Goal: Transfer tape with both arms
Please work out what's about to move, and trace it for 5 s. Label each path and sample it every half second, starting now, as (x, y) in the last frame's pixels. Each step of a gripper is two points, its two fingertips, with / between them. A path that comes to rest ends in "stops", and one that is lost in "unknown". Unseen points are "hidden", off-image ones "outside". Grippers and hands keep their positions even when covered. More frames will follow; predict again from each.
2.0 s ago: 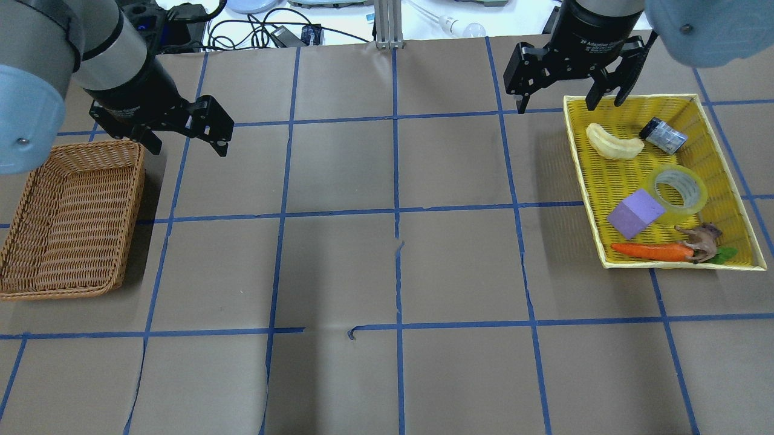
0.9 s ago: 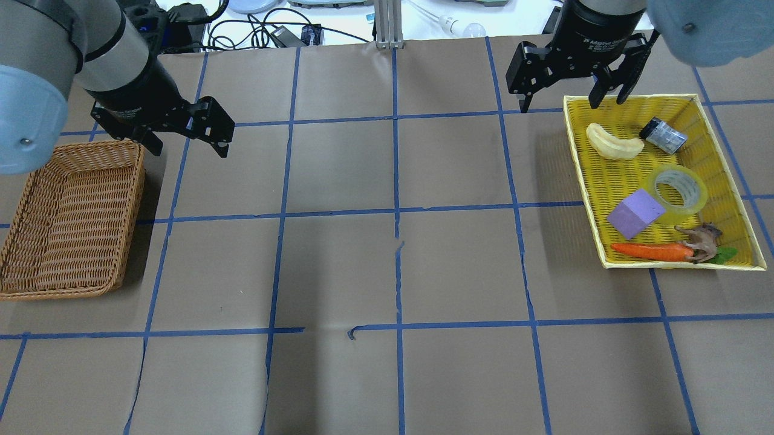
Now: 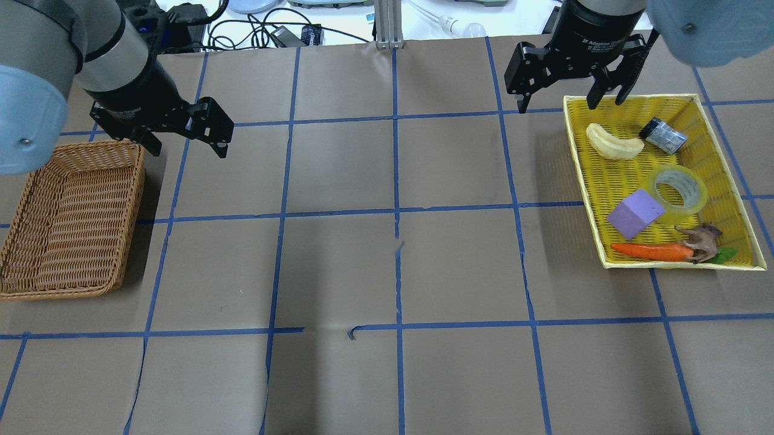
yellow tape roll: (677, 191) (677, 191) (677, 191) (677, 191) (677, 191) (677, 191) (677, 191) (677, 191) (674, 195) (680, 145) (597, 110)
robot's right gripper: (523, 108)/(587, 105) (523, 110)/(586, 106) (523, 109)/(587, 105) (535, 101)/(598, 96) (596, 99)/(655, 90) (661, 121)/(707, 106) (680, 163)/(709, 140) (672, 191)/(696, 168) (678, 185)/(684, 179) (693, 138)/(701, 133) (629, 95)/(638, 90)

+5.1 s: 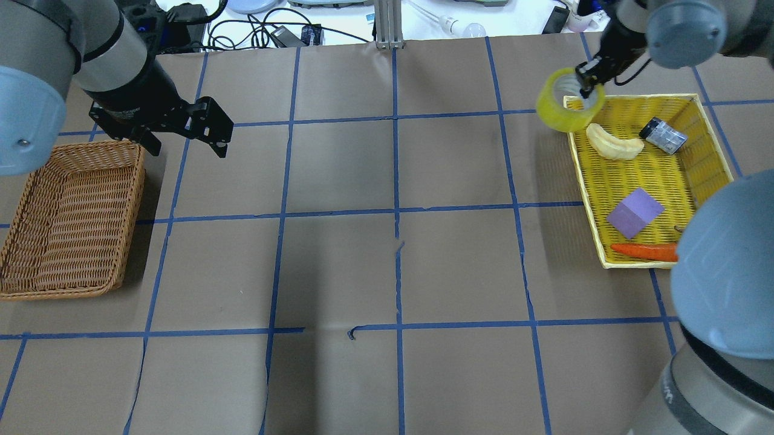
yellow tape roll: (570, 100) (467, 116) (418, 134) (397, 149) stops
robot's left gripper: (162, 151)/(223, 152) (164, 149)/(225, 150) (166, 151)/(226, 152) (170, 164)/(229, 165) (168, 161)/(226, 162) (173, 146)/(228, 145) (230, 116)/(275, 107) (295, 114)/(334, 104) (339, 134)/(377, 129) (355, 148)/(391, 145) (369, 150)/(384, 148)
robot's right gripper: (590, 93)/(598, 89) (482, 110)/(490, 107) (431, 130)/(441, 128) (413, 145)/(422, 144) (400, 135)/(431, 129) (420, 96)/(466, 87) (502, 105)/(560, 99) (517, 135)/(578, 130) stops

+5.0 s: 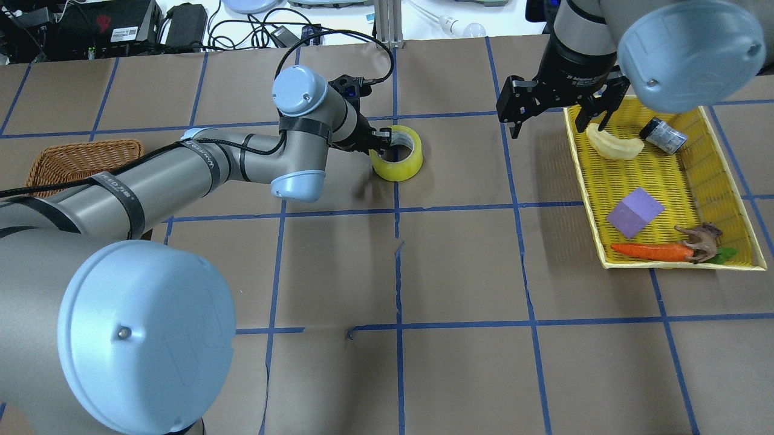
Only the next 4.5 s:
yellow tape roll: (397, 153) (375, 123) (270, 102) (148, 132) (79, 171) (68, 198) (77, 207) stops
robot's left gripper: (369, 150)/(384, 148) (355, 124)/(364, 123) (243, 104)/(253, 103) (119, 127)/(129, 126) (39, 175)/(48, 175) (40, 195)/(50, 195) (17, 192)/(51, 189) outside/(35, 165) (51, 132)/(108, 131) (140, 134)/(199, 132)
robot's right gripper: (515, 133)/(575, 128) (515, 132)/(575, 127) (517, 129)/(577, 124) (518, 124)/(579, 119) (511, 125)/(572, 120) stops

